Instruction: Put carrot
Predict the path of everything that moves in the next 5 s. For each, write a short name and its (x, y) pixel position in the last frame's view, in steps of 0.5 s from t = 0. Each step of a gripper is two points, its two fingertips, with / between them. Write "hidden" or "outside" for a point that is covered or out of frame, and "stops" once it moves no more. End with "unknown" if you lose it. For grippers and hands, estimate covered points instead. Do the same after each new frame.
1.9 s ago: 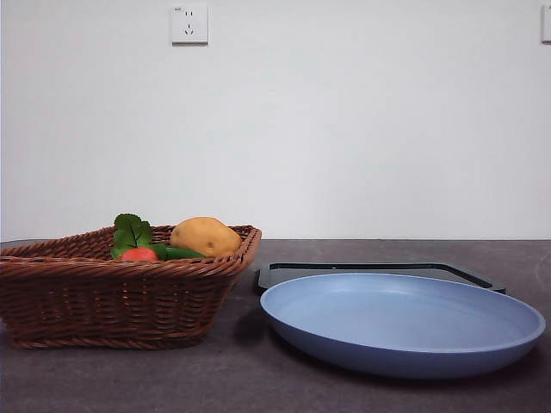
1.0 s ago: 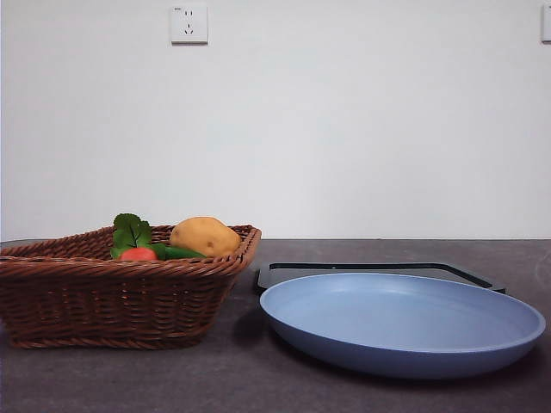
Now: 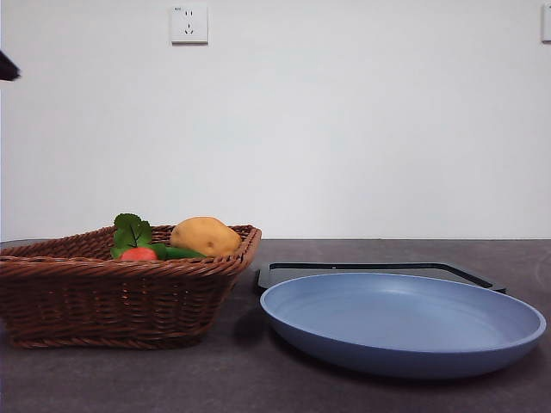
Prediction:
blue plate: (402, 324) (402, 324) (402, 324) (410, 286) (421, 189) (422, 182) (428, 188) (428, 188) (428, 194) (404, 247) (372, 263)
toy carrot with green leaves: (135, 258) (135, 258) (135, 258) (135, 258) (135, 258) (143, 260) (275, 22) (377, 126) (397, 164) (416, 233) (386, 251)
left gripper: (19, 71)/(18, 77) (74, 123)/(71, 131) (100, 109)/(66, 150) (121, 106)/(74, 153) (157, 222)/(95, 240) (146, 273)/(117, 272) (288, 13)/(292, 41) (398, 126)/(369, 124) (415, 169)/(364, 171) (400, 23)/(351, 54) (399, 23)/(350, 54)
right gripper: outside (546, 202)/(549, 206) (489, 299)/(539, 309) (512, 277)/(527, 291) (531, 184)/(544, 200) (533, 176)/(546, 193) (537, 179)/(548, 195) (536, 178)/(548, 195) (541, 182)/(549, 199) (503, 229)/(515, 235) (449, 250)/(456, 259)

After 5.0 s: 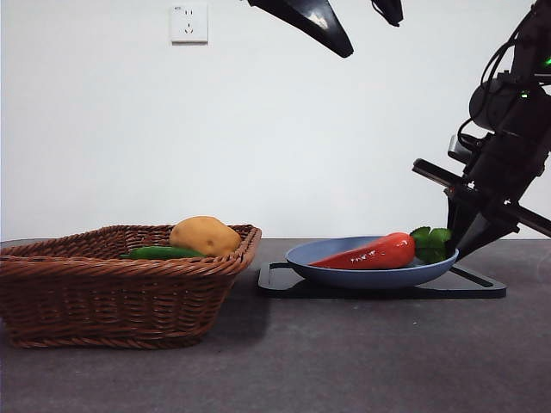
left gripper: (399, 23)/(350, 54) outside outside (214, 41)/(211, 46) (108, 15)/(103, 22) outside (29, 3)/(26, 7) outside outside outside outside
right gripper: (448, 252)/(455, 261) (482, 206)/(498, 213) (520, 141)/(535, 146) (543, 58)/(549, 60) outside outside outside outside outside outside outside

